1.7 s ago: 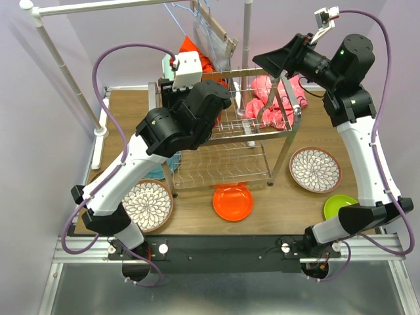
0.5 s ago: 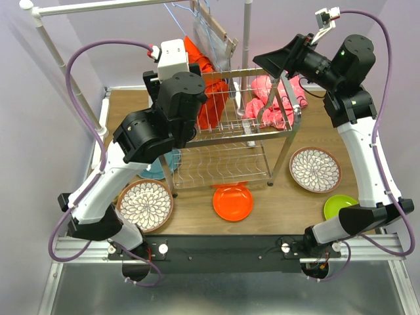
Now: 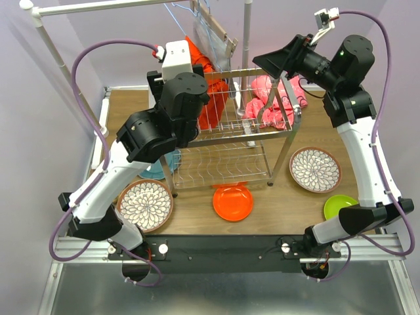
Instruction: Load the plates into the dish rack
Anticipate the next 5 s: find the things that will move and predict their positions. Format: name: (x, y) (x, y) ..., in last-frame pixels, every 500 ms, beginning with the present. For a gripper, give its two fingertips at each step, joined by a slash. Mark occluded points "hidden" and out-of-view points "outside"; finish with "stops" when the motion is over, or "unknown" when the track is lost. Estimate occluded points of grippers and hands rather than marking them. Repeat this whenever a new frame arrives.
robot's left gripper: (168, 86)/(195, 81) (165, 89)/(188, 85) (168, 91)/(184, 88) (168, 91)/(187, 89) (159, 84)/(188, 80) (152, 78)/(182, 73) (143, 68)/(173, 62) (113, 42)/(145, 31) (94, 68)/(123, 57) (96, 107)/(122, 95) (97, 114)/(122, 102)
robot's right gripper: (254, 57)/(265, 55) (254, 58)/(266, 56) (254, 58)/(265, 56) (254, 58)/(265, 57) (254, 58)/(265, 57) (254, 59)/(265, 57) (255, 65)/(269, 58) (302, 61)/(322, 56) (313, 98)/(332, 103) (321, 149)/(339, 150) (319, 164)/(331, 163)

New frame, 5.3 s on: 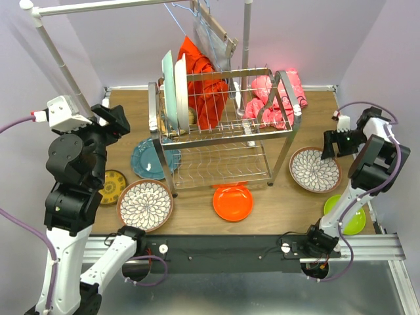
flower-patterned deep plate: (316, 170) (316, 170) (316, 170) (317, 163) (321, 153) (339, 104) (351, 32) (312, 11) (231, 36) (211, 63) (208, 77)
robot's left gripper: (96, 115)/(121, 104) (103, 117)/(128, 106) (105, 120)/(129, 110) (103, 123)/(127, 113) (106, 123)/(129, 112) (104, 121)/(127, 110) (102, 120)/(125, 108) (100, 121)/(123, 108) stops
robot's right gripper: (321, 158)/(336, 156) (313, 166)/(327, 154) (301, 199)/(311, 183) (303, 186)/(310, 174) (312, 164)/(312, 164) (330, 110)/(330, 110) (348, 31)/(348, 31) outside (245, 21)/(245, 21) (221, 47)/(221, 47) (215, 59)/(215, 59)

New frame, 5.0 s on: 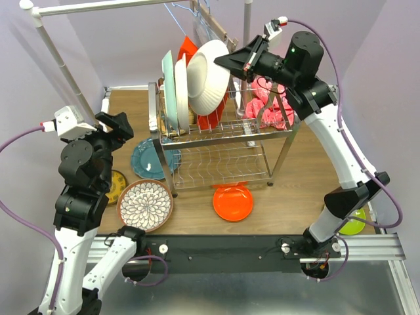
flower-patterned deep plate: (208, 77) (206, 81) (203, 87) (198, 90) stops
robot's left gripper: (101, 124)/(124, 111) (102, 124)/(124, 111) (103, 127)/(125, 114) (103, 127)/(125, 114) (102, 128)/(124, 115) (103, 127)/(125, 114) (102, 123)/(124, 110) (98, 118)/(120, 105) (99, 116)/(121, 103) (102, 124)/(124, 111) (113, 135)/(135, 124)
robot's right gripper: (215, 60)/(215, 60) (209, 66)/(209, 66) (202, 69)/(203, 71) (195, 67)/(199, 72) (188, 69)/(192, 73) (182, 72)/(189, 78) (187, 74)/(197, 81) (210, 85)/(221, 84) (284, 88)/(302, 78) (300, 109)/(322, 110) (309, 112)/(330, 118)

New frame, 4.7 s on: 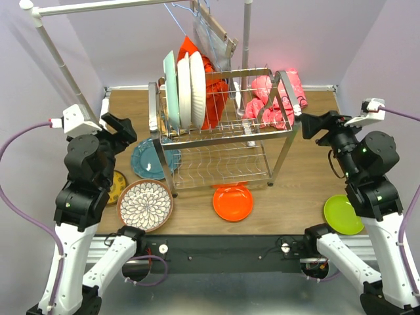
teal scalloped plate: (156, 158) (156, 158) (156, 158) (156, 158) (156, 158) (156, 158) (157, 158) (152, 158) (147, 157) (141, 156) (146, 156)
robot's left gripper: (107, 130)/(129, 117) (119, 141)/(140, 130) (117, 158)/(132, 145) (119, 157)/(132, 145) (121, 157)/(132, 150) (129, 159)/(136, 156) (135, 158)/(138, 157) (118, 155)/(122, 153) (114, 148)/(114, 148) (117, 152)/(117, 152) (122, 154)/(122, 154)
robot's right gripper: (304, 111)/(325, 115) (317, 107)/(339, 116) (318, 96)/(339, 109) (322, 90)/(339, 104) (306, 118)/(318, 124) (302, 125)/(312, 129) (301, 127)/(311, 131) (301, 127)/(311, 130) (302, 124)/(313, 127) stops

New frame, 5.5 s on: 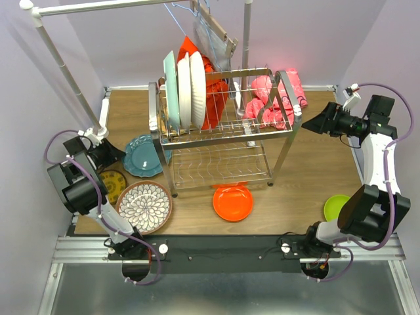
teal scalloped plate: (147, 156) (149, 155) (152, 154) (146, 152) (129, 147) (124, 135) (121, 118) (113, 98) (107, 84) (102, 76) (100, 70)
robot's left gripper: (119, 155)/(125, 152) (124, 156)/(131, 153) (131, 157)/(132, 156) (124, 148)/(124, 148) (109, 141)/(109, 141) (102, 132)/(102, 132) (96, 118)/(96, 118) (86, 101)/(86, 101) (78, 92)/(78, 92) (71, 85)/(71, 85) (69, 84)/(69, 84)
robot's right gripper: (303, 124)/(314, 127) (303, 124)/(314, 127) (303, 124)/(314, 127) (305, 119)/(316, 121) (318, 92)/(332, 90) (323, 78)/(339, 74) (305, 64)/(321, 52) (284, 64)/(299, 44) (267, 54)/(280, 28) (227, 72)/(236, 40) (185, 100)/(191, 61)

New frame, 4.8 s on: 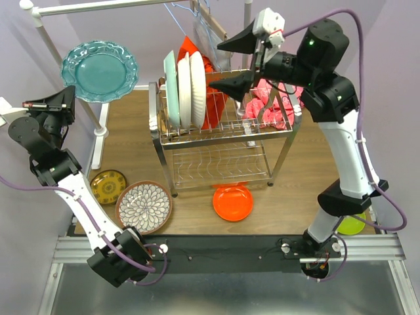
teal scalloped plate: (99, 72) (101, 68) (103, 65) (110, 67) (118, 74) (123, 78) (119, 76) (105, 65) (93, 52) (108, 27) (180, 4)
robot's left gripper: (70, 84)/(70, 84) (67, 80)/(67, 80) (69, 81)/(69, 81) (75, 84)/(75, 84) (84, 93)/(84, 92) (87, 94)/(87, 94) (86, 93)/(85, 93) (83, 96)/(78, 92) (98, 100)/(90, 97) (99, 93)/(95, 97) (96, 90)/(98, 89)
robot's right gripper: (207, 82)/(216, 47) (165, 116)/(169, 77) (152, 121)/(151, 84) (146, 111)/(142, 81) (137, 103)/(135, 80) (136, 98)/(135, 87) (131, 97)/(131, 94) (118, 90)/(117, 87) (109, 75)/(109, 71) (123, 52)/(124, 48) (164, 17)/(168, 12)

